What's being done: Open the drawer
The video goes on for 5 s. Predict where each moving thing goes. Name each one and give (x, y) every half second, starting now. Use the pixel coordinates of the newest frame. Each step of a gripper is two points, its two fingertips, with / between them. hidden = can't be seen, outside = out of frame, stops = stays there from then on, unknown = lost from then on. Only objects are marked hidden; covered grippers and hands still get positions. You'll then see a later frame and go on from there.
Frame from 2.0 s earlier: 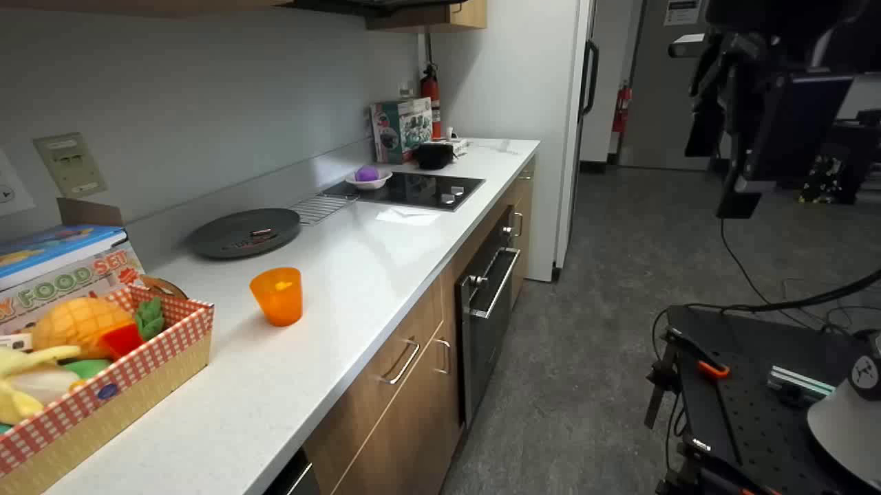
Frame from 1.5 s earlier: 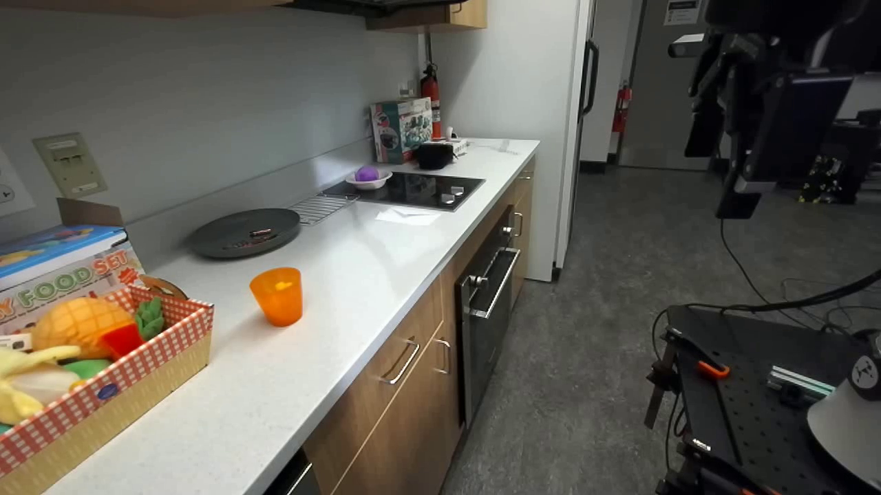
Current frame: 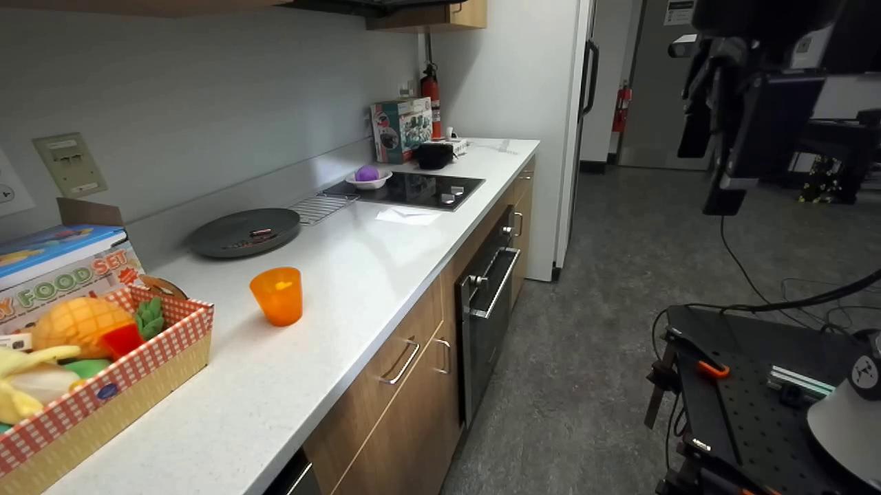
gripper: (686, 152)/(710, 204) (614, 162)/(607, 194) (547, 215)/(515, 242) (533, 268)/(489, 289) (523, 289)/(473, 304) (520, 289)/(470, 303) (516, 302)/(463, 312) (491, 340)/(433, 339) (471, 347)/(416, 336) (478, 353)/(426, 341) (477, 355)/(426, 344)

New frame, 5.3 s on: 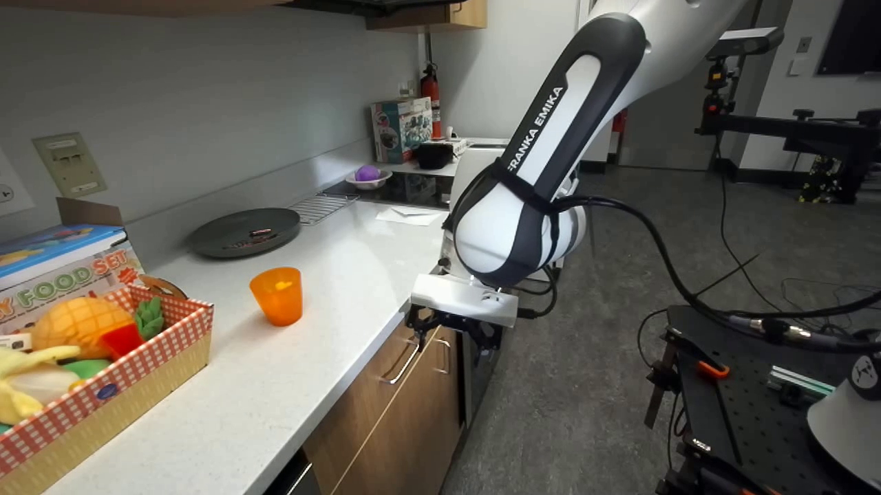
gripper: (473, 361)/(423, 348) (459, 366)/(413, 349) (455, 375)/(413, 358) (450, 379)/(408, 360) (441, 383)/(402, 359) (441, 384)/(404, 357) (448, 380)/(410, 356) (452, 376)/(412, 356) (457, 374)/(417, 356) (485, 381)/(443, 363) (509, 387)/(464, 369)

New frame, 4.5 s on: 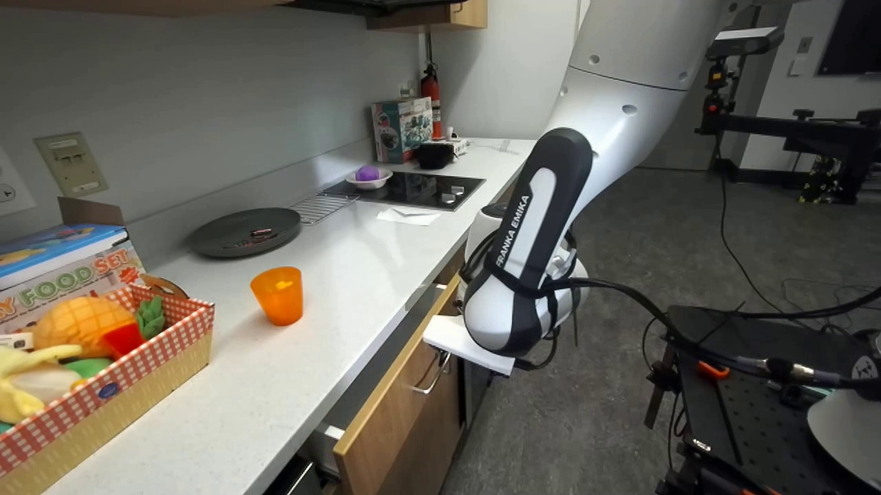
wooden drawer with metal handle: (394, 381) (400, 383) (409, 386) (416, 388) (417, 388) (417, 388) (417, 388) (416, 388) (414, 387) stops
gripper: (487, 381)/(444, 363) (510, 387)/(466, 369) (528, 392)/(482, 374) (542, 396)/(495, 377) (543, 396)/(496, 377) (543, 396)/(496, 377) (543, 396)/(496, 377) (540, 398)/(493, 378) (540, 398)/(493, 378) (513, 374)/(468, 350) (516, 354)/(471, 329)

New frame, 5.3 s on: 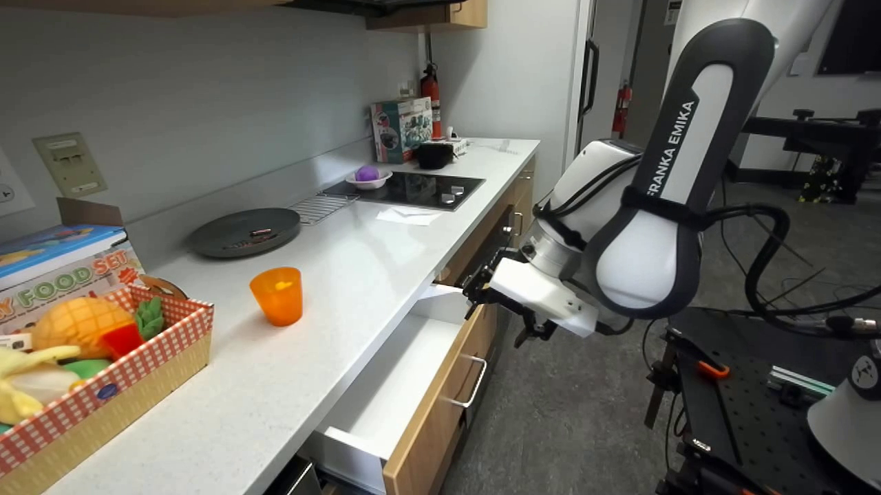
wooden drawer with metal handle: (407, 386) (407, 386) (407, 386) (407, 386) (407, 386) (407, 386) (408, 386) (408, 386) (411, 387) (430, 391) (443, 393)
gripper: (513, 342)/(468, 317) (511, 354)/(463, 330) (498, 377)/(446, 355) (488, 379)/(437, 357) (488, 379)/(437, 356) (476, 369)/(429, 344) (462, 372)/(420, 347) (486, 344)/(447, 325) (514, 332)/(473, 322) (559, 321)/(516, 320) (580, 312)/(535, 312)

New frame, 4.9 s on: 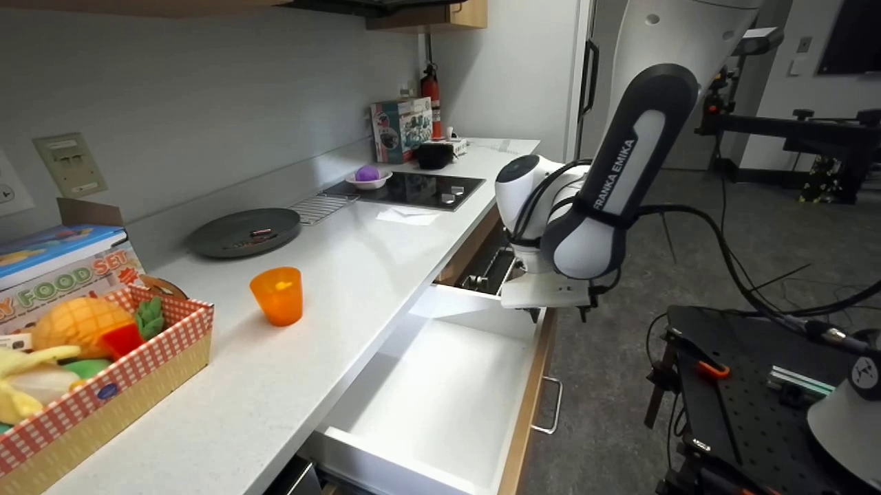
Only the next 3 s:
gripper: (581, 317)/(536, 318) (570, 288)/(525, 286) (559, 263)/(510, 252) (559, 247)/(509, 231) stops

